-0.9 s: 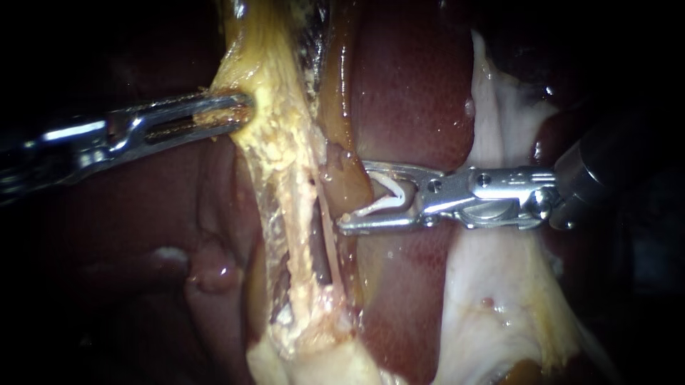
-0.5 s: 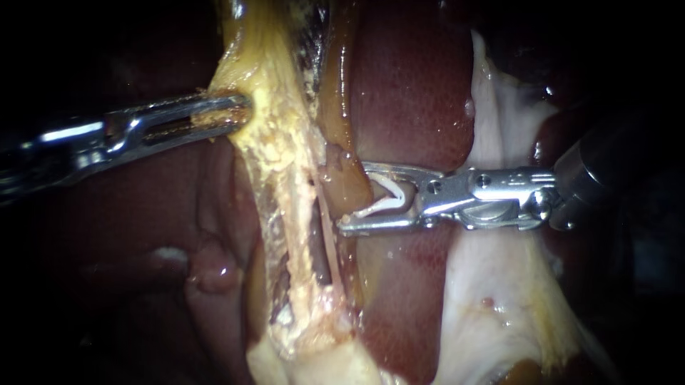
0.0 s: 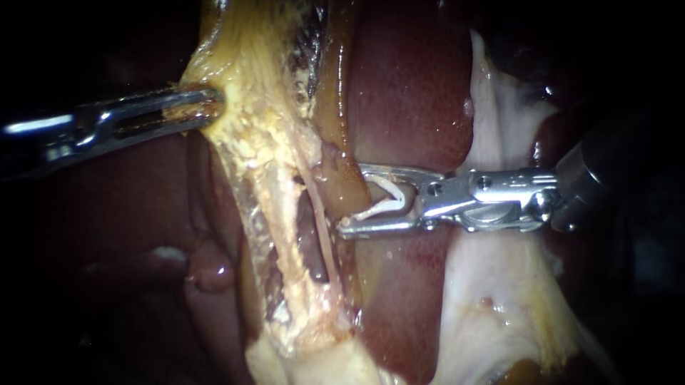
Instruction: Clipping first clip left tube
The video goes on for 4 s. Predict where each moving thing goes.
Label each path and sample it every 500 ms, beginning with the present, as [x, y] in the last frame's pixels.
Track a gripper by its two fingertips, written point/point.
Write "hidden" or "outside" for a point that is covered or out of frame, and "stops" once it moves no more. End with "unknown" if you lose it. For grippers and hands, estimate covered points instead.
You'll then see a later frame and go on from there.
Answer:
white surgical clip: [376, 196] [401, 201] [398, 211] [347, 241] [319, 257] [301, 276] [284, 287] [278, 289] [278, 289]
left gripper: [223, 101]/[221, 110] [209, 101]/[207, 110] [207, 100]/[205, 110] [201, 98]/[199, 108] [198, 98]/[196, 108] [202, 98]/[200, 108] stops
right gripper: [342, 169]/[338, 230] [370, 171]/[364, 234] [365, 180]/[357, 247] [318, 213]/[309, 275] [290, 230]/[284, 291] [272, 252]/[270, 314] [256, 263]/[255, 324] [248, 271]/[247, 323] [248, 272]/[247, 320]

